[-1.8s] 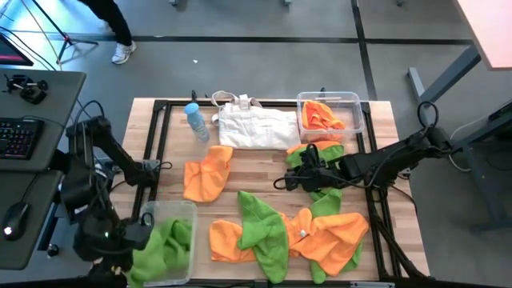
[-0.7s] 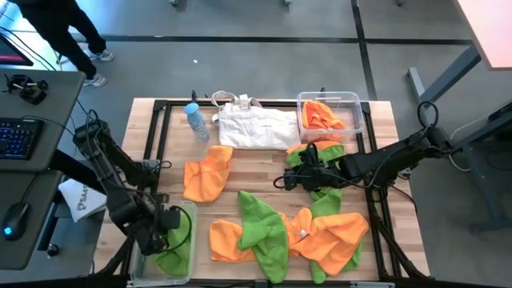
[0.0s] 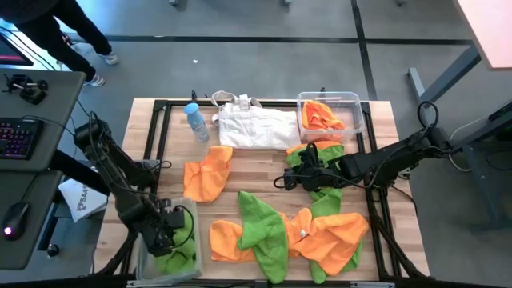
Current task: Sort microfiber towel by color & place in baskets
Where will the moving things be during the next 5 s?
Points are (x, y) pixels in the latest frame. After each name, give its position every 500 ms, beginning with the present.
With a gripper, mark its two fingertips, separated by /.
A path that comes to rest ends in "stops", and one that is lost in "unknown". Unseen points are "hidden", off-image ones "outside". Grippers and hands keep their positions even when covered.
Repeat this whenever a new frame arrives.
orange microfiber towel: (207, 174) (207, 174) (207, 174) (207, 174) (207, 174) (207, 174) (207, 174) (207, 175) (212, 172) (238, 155) (264, 138)
robot's left gripper: (173, 230)/(173, 234) (161, 222)/(161, 229) (153, 206)/(154, 213) (161, 199)/(162, 206) (178, 179)/(178, 185) (181, 170)/(181, 175) (180, 158)/(182, 162) (180, 158)/(182, 162) (181, 159)/(182, 163) (181, 159)/(182, 163) (194, 167)/(195, 171)
robot's right gripper: (285, 170)/(285, 170) (285, 169)/(285, 169) (286, 170)/(286, 170) (287, 170)/(287, 170) (291, 172)/(291, 172) (281, 160)/(281, 160) (250, 153)/(250, 153) (232, 173)/(237, 169) (220, 172)/(228, 167) (222, 175)/(223, 174) (256, 146)/(256, 146)

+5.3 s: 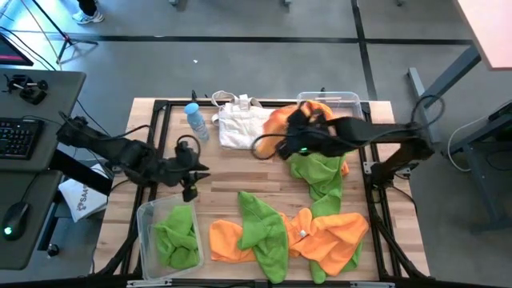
orange microfiber towel: (280, 128) (328, 104) (323, 114) stops
robot's left gripper: (209, 169)/(210, 174) (221, 170)/(222, 175) (227, 156)/(229, 160) (231, 153)/(233, 157) (234, 156)/(236, 160) (234, 156)/(236, 159) (234, 155)/(236, 158) (241, 177)/(241, 178) (254, 200)/(254, 202) (269, 204)/(267, 210) (261, 203)/(259, 208)
robot's right gripper: (286, 126)/(286, 126) (337, 98)/(337, 98) (334, 102)/(334, 102) (325, 109)/(325, 109) (319, 117)/(320, 116) (324, 111)/(331, 110) (335, 115)/(337, 115) (329, 137)/(329, 137) (329, 147)/(329, 147) (328, 156)/(328, 156) (327, 154)/(327, 154)

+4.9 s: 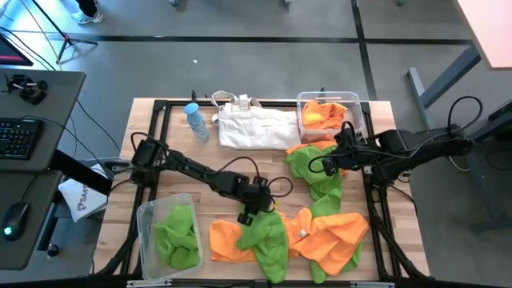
green microfiber towel: (265, 235) (262, 233) (264, 223) (228, 217) (188, 210) (175, 202) (157, 211) (148, 220) (163, 224) (173, 229) (176, 234)
robot's left gripper: (264, 204)/(262, 209) (253, 204)/(253, 205) (256, 189)/(256, 189) (222, 197)/(222, 197) (182, 180)/(182, 180) (156, 179)/(156, 179) (120, 210)/(120, 210) (92, 221)/(92, 221) (149, 219)/(149, 219) (163, 237)/(163, 237) (178, 233)/(178, 233)
robot's right gripper: (327, 155)/(327, 155) (327, 152)/(327, 152) (324, 156)/(324, 156) (318, 172)/(318, 172) (316, 172)/(316, 172) (316, 170)/(316, 170) (315, 168)/(315, 168) stops

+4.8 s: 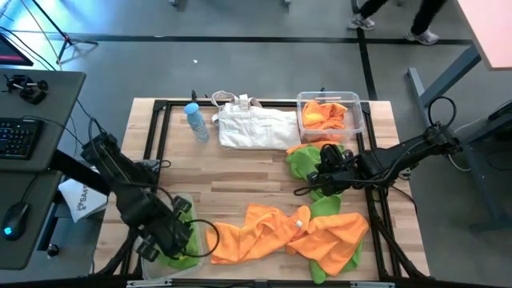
robot's left gripper: (173, 234)/(173, 234) (177, 239)/(177, 239) (180, 241)/(180, 241) (179, 236)/(179, 236) (173, 238)/(175, 243) (162, 237)/(165, 242) (179, 218)/(179, 219) (199, 183)/(199, 183) (208, 165)/(208, 165) (208, 164)/(208, 164) (219, 168)/(219, 168)
robot's right gripper: (316, 165)/(316, 165) (316, 168)/(316, 168) (317, 169)/(317, 169) (317, 169)/(317, 169) (315, 169)/(315, 169) (313, 169)/(313, 169) (314, 170)/(314, 170) (302, 179)/(302, 179) (286, 208)/(286, 206) (271, 225)/(269, 213) (270, 226)/(269, 215)

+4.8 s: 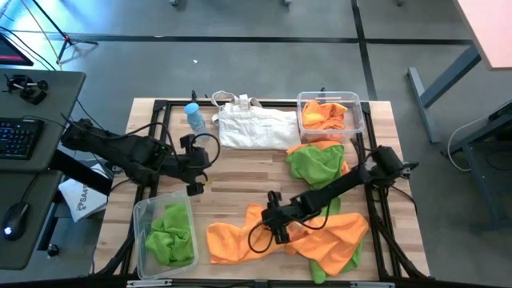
orange microfiber towel: (250, 235) (260, 222) (272, 206) (305, 148) (322, 117) (333, 106) (330, 104) (322, 111) (322, 113) stops
robot's left gripper: (211, 164)/(211, 164) (226, 172)/(226, 172) (236, 169)/(236, 169) (241, 168)/(241, 168) (249, 160)/(249, 160) (254, 155)/(254, 155) stops
robot's right gripper: (265, 229)/(264, 216) (276, 219)/(276, 218) (294, 186)/(294, 186) (318, 134)/(318, 134) (354, 97)/(354, 97) (357, 82)/(357, 82) (347, 81)/(347, 81) (330, 98)/(330, 98) (327, 113)/(327, 113) (322, 119)/(322, 119) (322, 124)/(322, 124)

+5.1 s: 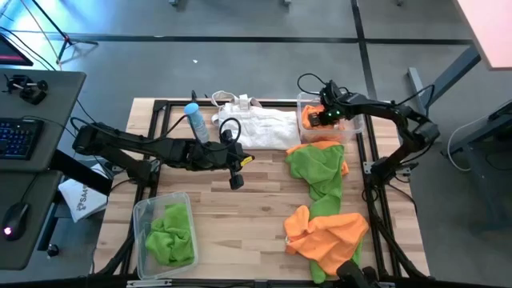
green microfiber towel: (318, 169) (318, 169) (318, 169) (318, 169) (318, 169) (318, 169) (317, 170) (302, 154) (289, 156) (283, 163) (278, 162)
robot's left gripper: (254, 158)/(254, 158) (254, 158)/(254, 158) (250, 157)/(250, 157) (250, 163)/(250, 163) (250, 165)/(250, 165) (250, 165)/(250, 165) (251, 165)/(251, 165) (264, 154)/(264, 154) (271, 139)/(272, 146) (288, 142)/(290, 151) (291, 143)/(293, 153)
robot's right gripper: (322, 123)/(323, 123) (329, 110)/(334, 109) (339, 120)/(345, 120) (329, 151)/(335, 149) (327, 173)/(331, 169) (324, 176)/(327, 173) (322, 175)/(322, 175) (316, 140)/(316, 140) (304, 142)/(304, 142) (287, 146)/(287, 146) (286, 147)/(286, 147)

